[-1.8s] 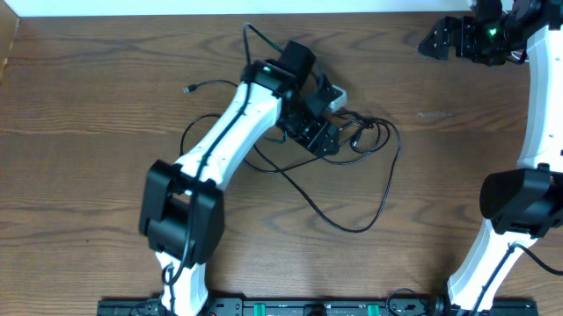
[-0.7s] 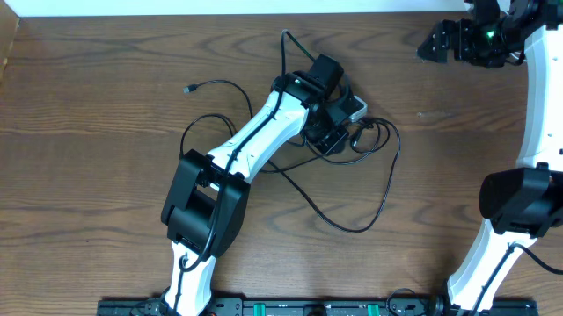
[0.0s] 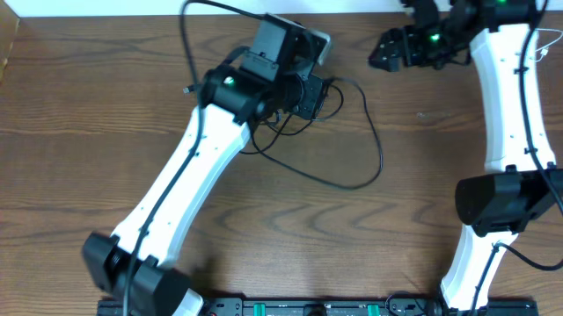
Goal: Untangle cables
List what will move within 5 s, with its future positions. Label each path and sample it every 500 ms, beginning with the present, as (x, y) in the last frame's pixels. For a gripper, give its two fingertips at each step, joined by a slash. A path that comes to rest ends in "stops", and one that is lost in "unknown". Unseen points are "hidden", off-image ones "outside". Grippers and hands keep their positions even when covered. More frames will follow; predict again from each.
long doubled black cable: (304, 136) (302, 133) (303, 126) (312, 105) (353, 116) (343, 126) (334, 135) (330, 140) stops
black USB cable: (295, 114) (294, 117) (287, 114) (255, 92) (207, 96) (180, 109) (201, 111) (225, 108) (237, 103) (242, 100) (245, 102)
robot's left gripper: (319, 91)/(320, 92) (306, 80)/(307, 81) (302, 84)/(303, 84) (255, 71)/(257, 71) (151, 63)/(153, 63) (105, 83)/(107, 82) (196, 84)/(197, 84) (231, 57)/(232, 56) (238, 49)/(238, 49) stops
robot's right gripper: (370, 61)/(402, 58) (346, 84)/(371, 69) (343, 86)/(354, 76) (418, 44)/(418, 44) (479, 72)/(479, 72) (451, 95)/(451, 95) (381, 96)/(401, 96) (312, 103)/(326, 90) (282, 105)/(295, 85) (293, 92)/(293, 92) (297, 104)/(312, 85)

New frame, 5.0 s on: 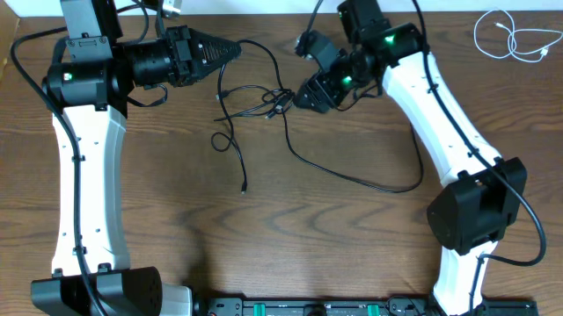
long doubled black cable: (333, 140) (333, 141) (333, 144) (334, 146) (336, 150) (341, 149) (341, 149) (341, 149) (340, 148) (327, 145) (326, 143)
black USB cable: (245, 102) (244, 103) (252, 105) (259, 105) (263, 115) (266, 118) (266, 118) (266, 118) (266, 117) (250, 105) (247, 102)
robot's left gripper: (238, 49)/(239, 49) (239, 51)/(239, 50) (197, 92)/(203, 89) (200, 120)/(213, 117) (236, 117)/(251, 116) (284, 141)/(298, 143) (300, 159)/(316, 165) (310, 161)/(321, 174) (307, 163)/(315, 172) (300, 139)/(301, 140) (300, 121)/(301, 121)
robot's right gripper: (296, 103)/(312, 84) (272, 94)/(274, 86) (309, 103)/(309, 103) (317, 129)/(317, 129) (307, 131)/(323, 131) (353, 106)/(369, 109) (356, 118)/(375, 121) (356, 120)/(375, 122) (356, 121)/(375, 123) (338, 123)/(352, 123) (327, 102)/(341, 98)

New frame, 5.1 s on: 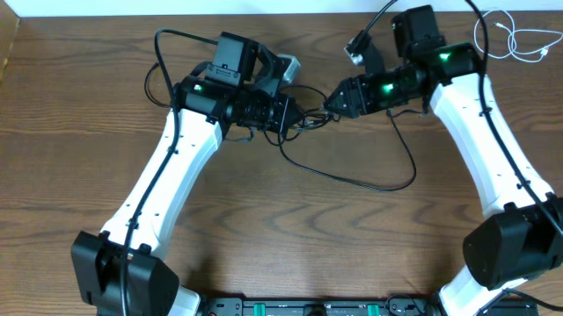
long doubled black cable: (325, 142) (323, 142) (322, 142) (322, 140) (322, 138) (327, 140) (329, 139) (331, 136) stops
black USB cable: (246, 101) (239, 99) (233, 97) (233, 98) (233, 95) (266, 110) stops
robot's left gripper: (300, 116)/(301, 117) (281, 106)/(282, 105) (280, 96)/(281, 95) (287, 96)/(288, 95) (297, 95)/(298, 94) (289, 89)/(290, 88) (287, 114)/(288, 114) (301, 127)/(303, 127) (307, 135)/(311, 135) (321, 140)/(333, 143) (330, 156)/(342, 159)
robot's right gripper: (326, 107)/(343, 104) (320, 112)/(342, 110) (302, 112)/(322, 111) (292, 100)/(311, 101) (294, 102)/(301, 103) (338, 105)/(338, 105) (357, 104)/(369, 106) (366, 102)/(384, 106) (386, 101)/(405, 107) stops

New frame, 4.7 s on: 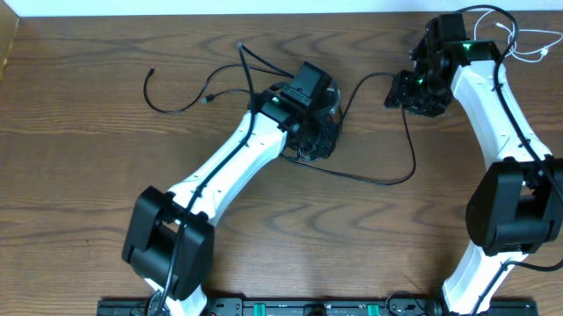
long doubled black cable: (333, 133) (333, 133) (333, 133) (333, 133) (333, 134) (323, 138) (315, 141) (312, 143) (318, 144) (335, 148) (356, 162)
black USB cable: (268, 110) (268, 110) (268, 110) (268, 110) (265, 106) (259, 98) (257, 92) (264, 94) (272, 87) (284, 80) (329, 130)
robot's left gripper: (325, 148)/(337, 151) (332, 157)/(345, 161) (315, 140)/(329, 146) (312, 137)/(325, 148) (313, 138)/(315, 139) (292, 83)/(294, 84) (265, 68)/(266, 69) (262, 69)/(264, 69) (275, 68)/(276, 68) (228, 71)/(229, 71) (180, 91)/(182, 91)
robot's right gripper: (386, 102)/(407, 108) (387, 103)/(408, 109) (386, 103)/(408, 109) (386, 103)/(408, 109) (386, 103)/(408, 109) (379, 105)/(401, 109) (352, 102)/(371, 103) (310, 104)/(324, 85) (294, 91)/(294, 91) (414, 92)/(414, 92) (433, 102)/(433, 102)

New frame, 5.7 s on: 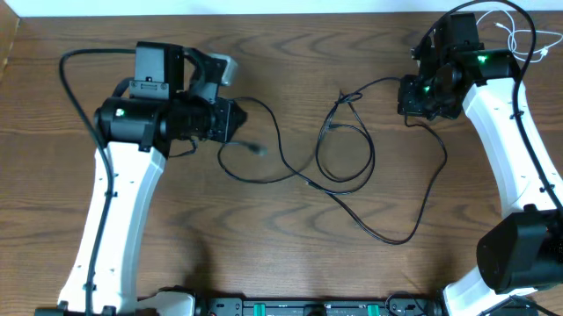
long doubled black cable: (352, 162) (352, 162) (352, 162) (352, 162) (350, 163) (348, 165) (347, 165) (348, 168) (349, 174) (346, 178) (333, 175)
black USB cable: (321, 149) (321, 149) (321, 149) (320, 148) (317, 148) (313, 149) (312, 149) (316, 152) (324, 155) (331, 145) (312, 130)
robot's left gripper: (238, 115)/(247, 117) (313, 125)/(325, 132) (323, 121)/(336, 131) (323, 129)/(327, 132) (315, 118)/(317, 119) (311, 110)/(313, 111) (311, 110)/(313, 111) (308, 108)/(317, 113) (297, 103)/(310, 109) (309, 103)/(310, 104) (294, 96)/(295, 97)
robot's right gripper: (402, 105)/(402, 105) (402, 105)/(402, 105) (402, 106)/(402, 106) (402, 106)/(402, 106) (413, 104)/(413, 104) (361, 103)/(381, 96) (331, 101)/(345, 88) (347, 95)/(347, 95) (355, 99)/(355, 99) (363, 97)/(363, 97) (376, 98)/(376, 98)

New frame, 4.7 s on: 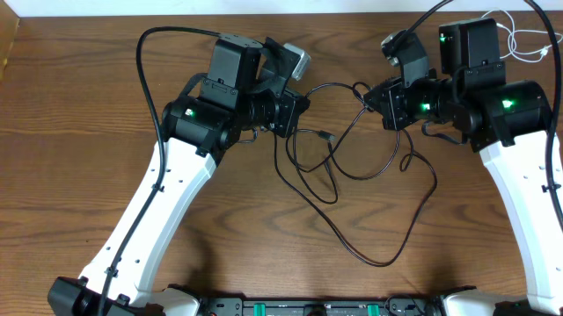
long doubled black cable: (345, 180) (325, 171) (318, 164) (319, 164) (321, 163) (330, 173) (333, 181) (337, 182) (339, 182) (344, 184) (350, 186)
black USB cable: (334, 140) (297, 123) (286, 118) (291, 124) (296, 127) (302, 127) (312, 122) (334, 112) (342, 110) (326, 100) (304, 88)
robot's left gripper: (308, 103)/(309, 103) (245, 79)/(247, 79) (239, 84)/(241, 85) (261, 96)/(263, 96) (270, 102)/(271, 103) (233, 98)/(255, 99) (295, 102)/(313, 112) (309, 101)/(329, 109) (335, 95)/(353, 104) (345, 107)/(346, 107) (256, 52)/(258, 52)
robot's right gripper: (366, 97)/(366, 97) (404, 97)/(404, 97) (338, 88)/(348, 85) (304, 83)/(320, 74) (295, 77)/(297, 75) (329, 93)/(329, 93) (342, 90)/(342, 90) (371, 75)/(371, 75) (369, 74)/(369, 74) (378, 80)/(378, 80) (397, 92)/(397, 92)

